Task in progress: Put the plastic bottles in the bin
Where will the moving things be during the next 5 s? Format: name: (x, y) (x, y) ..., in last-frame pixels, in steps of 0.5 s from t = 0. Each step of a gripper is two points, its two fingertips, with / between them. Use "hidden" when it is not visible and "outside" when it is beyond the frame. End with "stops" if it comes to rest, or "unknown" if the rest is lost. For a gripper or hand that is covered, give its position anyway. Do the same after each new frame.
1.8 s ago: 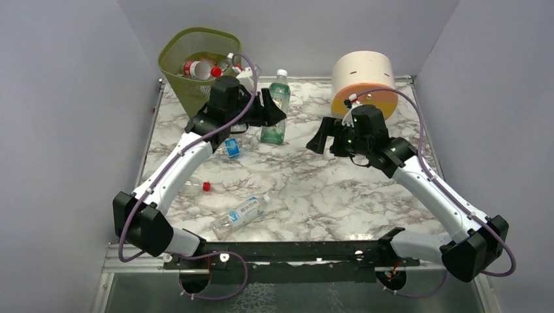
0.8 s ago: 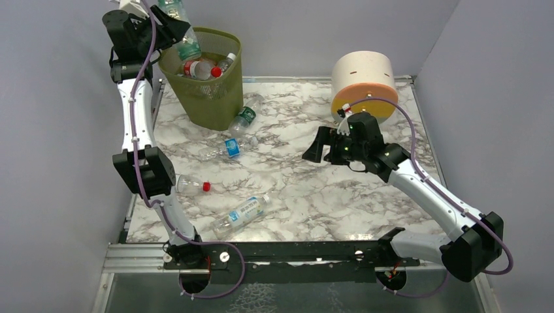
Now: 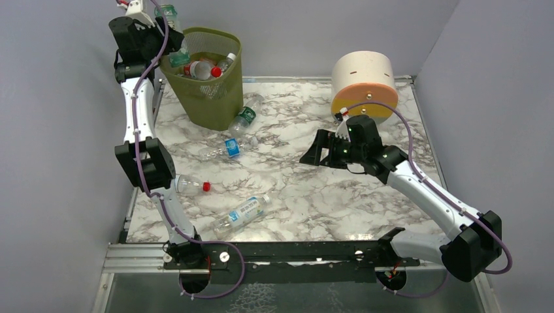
green-tinted plastic bottle: (173, 33) (181, 49) stops
clear bottle with white and blue label: (241, 214) (241, 214) (241, 214) (241, 214) (241, 214) (241, 215) (240, 215) (239, 215) (240, 213) (263, 182) (282, 168)
left gripper: (183, 36)/(160, 17) (188, 39)/(165, 18) (195, 44)/(164, 23) (226, 91)/(193, 71) (234, 119)/(197, 99) (238, 133)/(199, 113) (239, 136)/(200, 115) (239, 137)/(200, 117) (240, 137)/(201, 118) (242, 143)/(204, 120) (269, 156)/(240, 129)
right gripper: (299, 161)/(319, 131) (298, 161)/(317, 130) (295, 167)/(314, 135) (286, 188)/(298, 157) (278, 203)/(267, 187) (267, 209)/(245, 199) (260, 211)/(237, 201) (255, 210)/(233, 200) (255, 205)/(237, 198) (280, 174)/(263, 166) (297, 159)/(288, 146)

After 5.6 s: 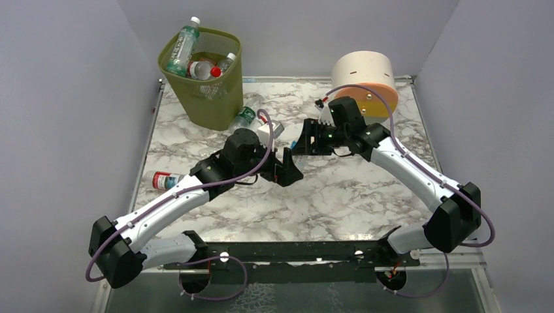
clear bottle with white and blue label: (288, 163) (287, 163) (286, 164) (286, 165) (286, 163) (280, 140) (256, 86) (231, 32) (226, 30) (223, 33) (221, 36)
left gripper: (303, 176)/(287, 149) (301, 175)/(287, 150) (300, 175)/(287, 150) (300, 175)/(287, 150) (298, 172)/(287, 148) (292, 146)/(281, 123) (268, 87)/(252, 66) (243, 28)/(224, 9) (238, 30)/(220, 13) (235, 37)/(218, 21) (233, 43)/(218, 29)
right gripper: (292, 153)/(305, 122) (291, 153)/(304, 120) (290, 154)/(303, 119) (288, 153)/(301, 117) (298, 140)/(319, 105) (309, 133)/(335, 101) (311, 145)/(336, 113) (313, 157)/(337, 125) (311, 159)/(333, 127) (308, 160)/(329, 128) (306, 162)/(326, 129)

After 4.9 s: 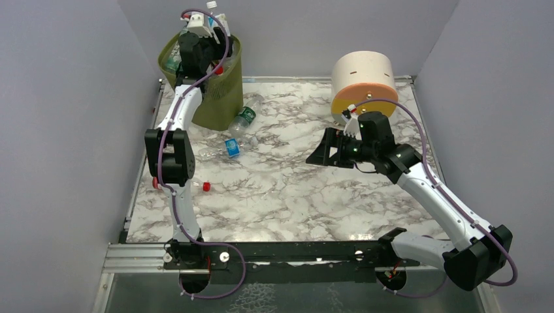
clear bottle with blue label: (229, 149) (229, 149) (229, 149) (229, 149) (229, 149) (229, 149) (229, 150) (232, 157) (235, 162) (238, 163) (242, 159)
left gripper: (232, 42)/(216, 28) (234, 44)/(217, 29) (229, 44)/(209, 28) (226, 80)/(203, 63) (230, 120)/(208, 99) (229, 136)/(213, 111) (231, 141)/(219, 118) (242, 146)/(231, 122) (250, 152)/(241, 128) (251, 162)/(244, 136) (254, 172)/(248, 147)
right gripper: (306, 162)/(326, 129) (306, 162)/(327, 129) (306, 162)/(329, 129) (300, 161)/(322, 129) (287, 157)/(306, 125) (278, 157)/(294, 125) (283, 165)/(299, 133) (284, 168)/(300, 136) (285, 171)/(302, 139) (287, 173)/(304, 141) (287, 176)/(305, 144)

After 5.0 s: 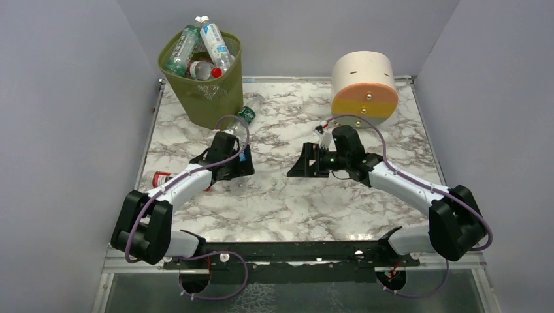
clear bottle with blue label: (241, 159) (242, 157) (244, 151) (248, 109) (235, 57) (214, 33) (195, 29) (191, 35) (195, 44) stops
left gripper: (255, 172)/(248, 146) (252, 176)/(247, 154) (254, 169)/(247, 147) (258, 130)/(243, 106) (248, 79)/(232, 53) (227, 53)/(209, 27) (209, 49)/(191, 23) (205, 53)/(188, 28) (209, 54)/(196, 24) (203, 53)/(186, 20) (236, 84)/(220, 58)
right gripper: (287, 176)/(305, 144) (287, 176)/(305, 144) (287, 175)/(305, 143) (287, 176)/(305, 144) (288, 176)/(307, 144) (290, 179)/(308, 147) (291, 182)/(310, 150) stops

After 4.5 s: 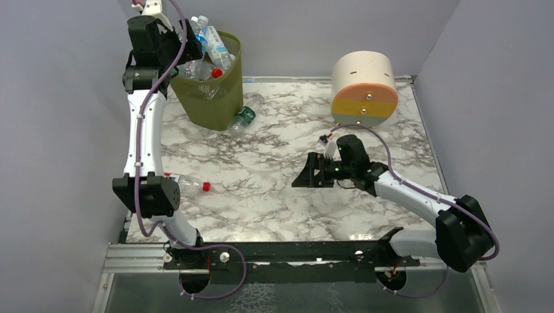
clear bottle with dark green label: (246, 115) (246, 115) hidden hidden hidden hidden hidden hidden (261, 111) (266, 79) (255, 35)
left gripper: (203, 53)/(186, 20) (236, 84)/(220, 58) (264, 117)/(259, 88) (270, 122)/(272, 94) (269, 124)/(275, 98) (267, 127)/(275, 104) (266, 131)/(273, 109) (264, 136)/(269, 114) (268, 134)/(274, 109) (271, 108)/(276, 76) (263, 71)/(262, 33)
right gripper: (292, 186)/(309, 153) (291, 186)/(308, 153) (292, 186)/(309, 153) (292, 187)/(310, 154) (293, 188)/(310, 155) (293, 189)/(310, 155) (293, 188)/(309, 154) (292, 187)/(309, 153) (293, 186)/(311, 152) (296, 188)/(315, 154) (299, 190)/(320, 157)

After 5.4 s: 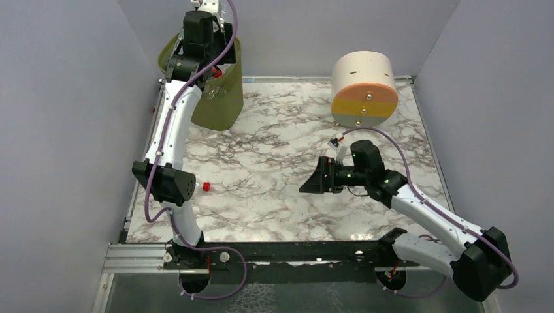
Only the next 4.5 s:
clear bottle with dark green label: (222, 29) (219, 35) (216, 41) (218, 50) (219, 54) stops
left gripper: (235, 61)/(230, 24) (230, 67)/(228, 32) (226, 73)/(225, 39) (226, 72)/(224, 37) (226, 71)/(223, 35) (221, 86)/(211, 50) (220, 120)/(200, 90) (214, 143)/(192, 154) (197, 153)/(178, 193) (183, 159)/(168, 198)

